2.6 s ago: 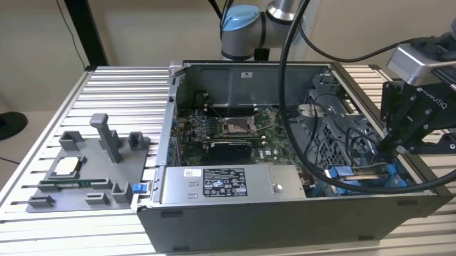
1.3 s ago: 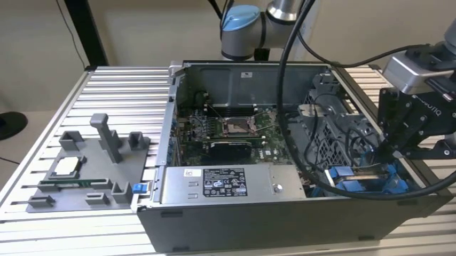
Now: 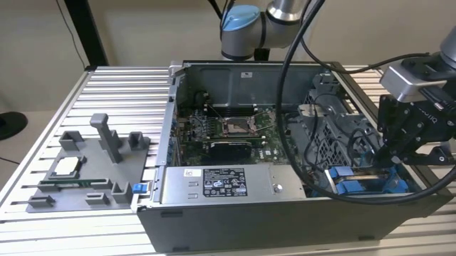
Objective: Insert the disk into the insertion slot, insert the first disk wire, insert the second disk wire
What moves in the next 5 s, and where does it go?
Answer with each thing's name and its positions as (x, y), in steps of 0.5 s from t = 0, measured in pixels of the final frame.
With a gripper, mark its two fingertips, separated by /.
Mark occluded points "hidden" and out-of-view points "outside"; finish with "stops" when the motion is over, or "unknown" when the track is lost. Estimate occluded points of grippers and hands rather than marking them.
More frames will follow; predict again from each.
gripper: (386, 161)/(386, 161) (385, 161)/(385, 161) (383, 159)/(383, 159) (382, 160)/(382, 160) (382, 161)/(382, 161) (381, 162)/(381, 162) (381, 162)/(381, 162) (381, 162)/(381, 162) (380, 164)/(380, 164) (378, 167)/(378, 167) (377, 167)/(377, 167)

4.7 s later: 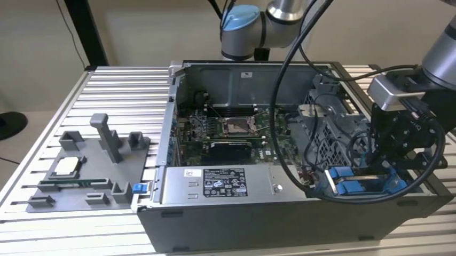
gripper: (377, 167)/(377, 167) (377, 167)/(377, 167) (367, 144)/(397, 185) (367, 145)/(396, 185) (367, 144)/(396, 185) (367, 144)/(397, 185) (368, 143)/(398, 184) (369, 141)/(400, 181) (371, 138)/(402, 179) stops

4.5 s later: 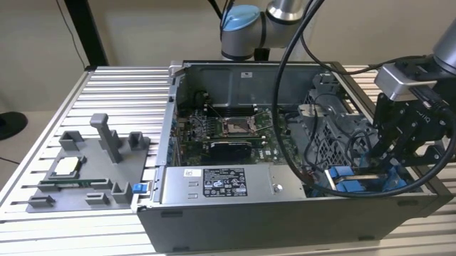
gripper: (372, 136)/(404, 177) (372, 136)/(404, 177) (373, 135)/(405, 176) (373, 135)/(405, 176) (373, 134)/(406, 176) (374, 134)/(406, 175) (375, 132)/(408, 173) (377, 128)/(411, 170) (379, 125)/(414, 167) stops

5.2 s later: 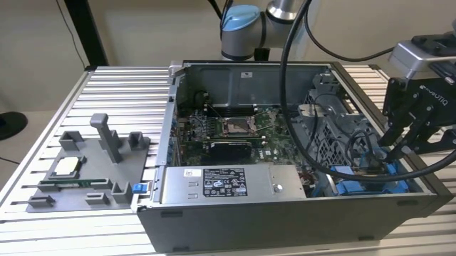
gripper: (382, 125)/(418, 166) (388, 124)/(425, 166) (390, 126)/(426, 167) (389, 129)/(424, 169) (388, 130)/(422, 170) (388, 131)/(423, 171) (387, 131)/(421, 171) (397, 154)/(397, 154) stops

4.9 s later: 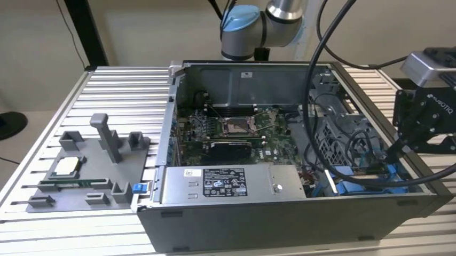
gripper: (396, 153)/(396, 153) (394, 153)/(394, 153) (394, 153)/(394, 153) (396, 154)/(396, 154) (397, 155)/(397, 155) (389, 131)/(422, 172) (389, 132)/(422, 173) (388, 132)/(420, 173) (387, 131)/(418, 172) stops

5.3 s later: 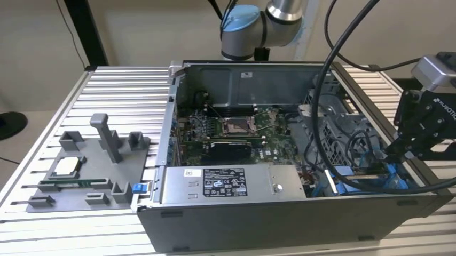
gripper: (396, 154)/(396, 154) (397, 155)/(397, 155) (397, 156)/(397, 156) (397, 156)/(397, 156) (397, 156)/(397, 156) (397, 156)/(397, 156) (389, 132)/(418, 174) (388, 133)/(417, 175) (388, 132)/(415, 174) (394, 154)/(394, 154) (395, 153)/(395, 153)

